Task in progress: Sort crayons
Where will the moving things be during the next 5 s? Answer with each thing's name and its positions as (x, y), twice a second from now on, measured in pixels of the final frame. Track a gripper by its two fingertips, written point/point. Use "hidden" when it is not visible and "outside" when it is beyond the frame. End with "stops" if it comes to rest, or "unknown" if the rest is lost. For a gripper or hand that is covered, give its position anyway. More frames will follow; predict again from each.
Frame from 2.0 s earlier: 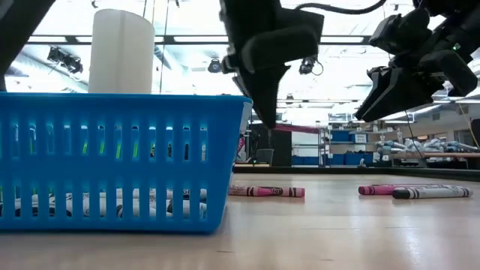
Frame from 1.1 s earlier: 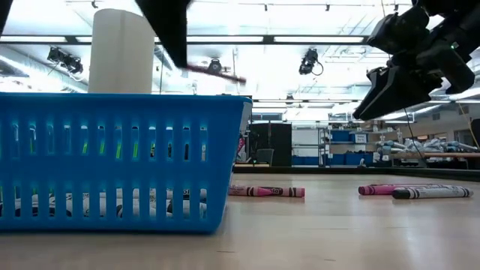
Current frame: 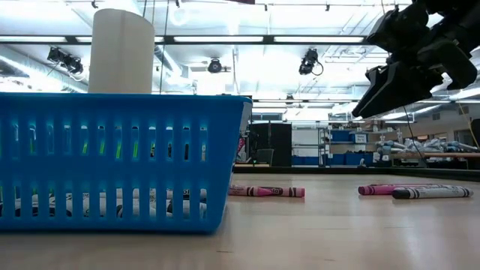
pink crayon: (219, 0) (269, 0) (246, 7) (115, 24) (17, 29) hidden hidden hidden hidden hidden hidden
robot's left gripper: outside outside (265, 56)/(265, 56) (102, 13)/(102, 12) outside outside outside (110, 84)/(96, 87) (271, 74)/(275, 72) (316, 107)/(326, 103) (309, 153)/(320, 151)
robot's right gripper: (360, 116)/(354, 116) (360, 116)/(354, 116) (362, 117)/(356, 117) (366, 122)/(359, 122) (362, 117)/(356, 118) (362, 116)/(355, 117) (361, 116)/(355, 116) (359, 111)/(351, 113) (354, 116)/(346, 117) (364, 134)/(359, 132) (362, 128)/(357, 126)

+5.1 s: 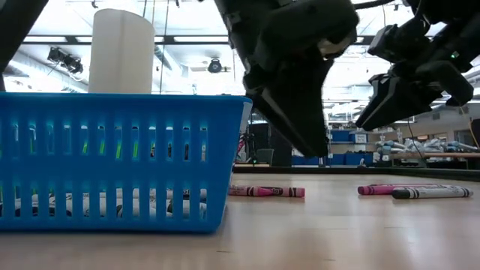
robot's left gripper: (312, 154)/(323, 153) (300, 159)/(308, 163) (278, 165)/(282, 171) (270, 169)/(272, 174) (297, 170)/(299, 172) (303, 159)/(304, 161) (301, 177)/(302, 177) (312, 162)/(313, 164) (286, 182)/(284, 187) (295, 179)/(294, 185) (295, 181)/(294, 185)
robot's right gripper: (362, 128)/(357, 126) (363, 129)/(358, 127) (358, 129)/(355, 128) (356, 126)/(353, 126) (353, 122)/(350, 123) (377, 139)/(368, 140) (366, 134)/(359, 134) (365, 133)/(359, 133) (356, 126)/(351, 126) (355, 125)/(350, 125) (352, 124)/(347, 124)

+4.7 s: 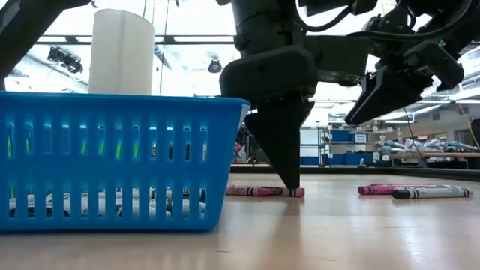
light pink crayon: (273, 192) (273, 192) (273, 192) (273, 183) (280, 144) (326, 116) (410, 63) (424, 28) (434, 22) (444, 16) (452, 11)
robot's left gripper: (294, 180)/(294, 185) (296, 180)/(295, 185) (290, 195)/(289, 200) (288, 203)/(288, 203) (304, 146)/(304, 146) (352, 104)/(353, 105) (437, 39)/(438, 38) (448, 0)/outside outside outside (372, 18)/(388, 5)
robot's right gripper: (351, 122)/(346, 123) (352, 124)/(347, 124) (353, 123)/(347, 123) (353, 123)/(347, 123) (364, 133)/(358, 131) (395, 94)/(385, 97) (404, 94)/(396, 97) (428, 67)/(413, 74) outside outside (465, 2)/(458, 7)

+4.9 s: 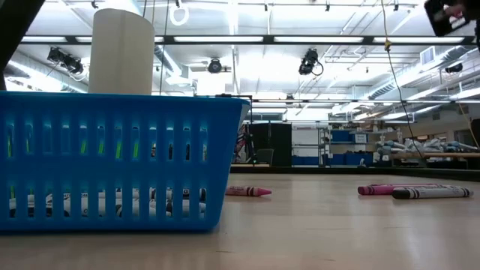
robot's left gripper: outside (347, 71)/(363, 60) (337, 111)/(351, 108) (312, 162)/(322, 164) (298, 135)/(303, 140) (276, 150)/(275, 159) (269, 101)/(275, 98) (289, 93)/(299, 88) (295, 89)/(305, 83) (291, 92)/(301, 87) (281, 77)/(289, 71)
robot's right gripper: outside outside outside outside (442, 119)/(426, 121) (422, 156)/(407, 157) (403, 182)/(391, 180) (403, 171)/(391, 170) (400, 158)/(389, 158) (411, 163)/(398, 163) (415, 172)/(401, 171)

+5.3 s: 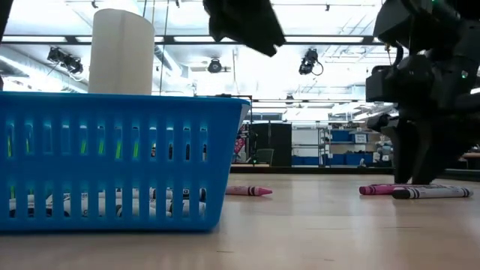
pink crayon: (403, 187) (401, 187) (395, 172) (388, 150) (375, 101) (359, 76) (346, 59) (345, 56) (345, 54) (345, 54) (332, 56)
robot's left gripper: (275, 54)/(283, 45) (277, 59)/(288, 50) (273, 82)/(284, 77) (280, 77)/(292, 71) (306, 54)/(319, 46) (300, 67)/(312, 62) (304, 67)/(315, 60) (319, 49)/(331, 39) (322, 46)/(332, 37) (332, 36)/(334, 34) (325, 43)/(327, 41)
robot's right gripper: (415, 188)/(401, 185) (410, 196)/(399, 193) (401, 189)/(399, 189) (392, 154)/(390, 154) (387, 104)/(385, 105) (367, 88)/(365, 89) (347, 58)/(345, 58) (347, 59)/(345, 60) (346, 58)/(344, 59) (347, 58)/(345, 59) (350, 54)/(342, 60)

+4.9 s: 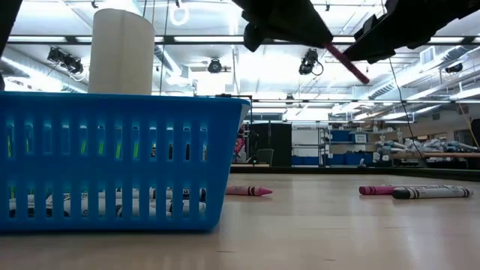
pink crayon: (343, 59) (263, 38) hidden hidden hidden hidden hidden hidden hidden hidden hidden
robot's left gripper: (328, 40)/(330, 39) (255, 18)/(256, 14) outside outside outside outside outside outside (69, 23)/outside outside (271, 105)/(281, 95)
robot's right gripper: (349, 54)/(342, 59) (345, 42)/(336, 50) (347, 40)/(336, 46) (345, 64)/(337, 69) (344, 62)/(337, 66) (341, 66)/(334, 69) (328, 65)/(323, 68) (330, 74)/(323, 77) (358, 97)/(342, 102) (376, 128)/(357, 130) (365, 132)/(350, 133)

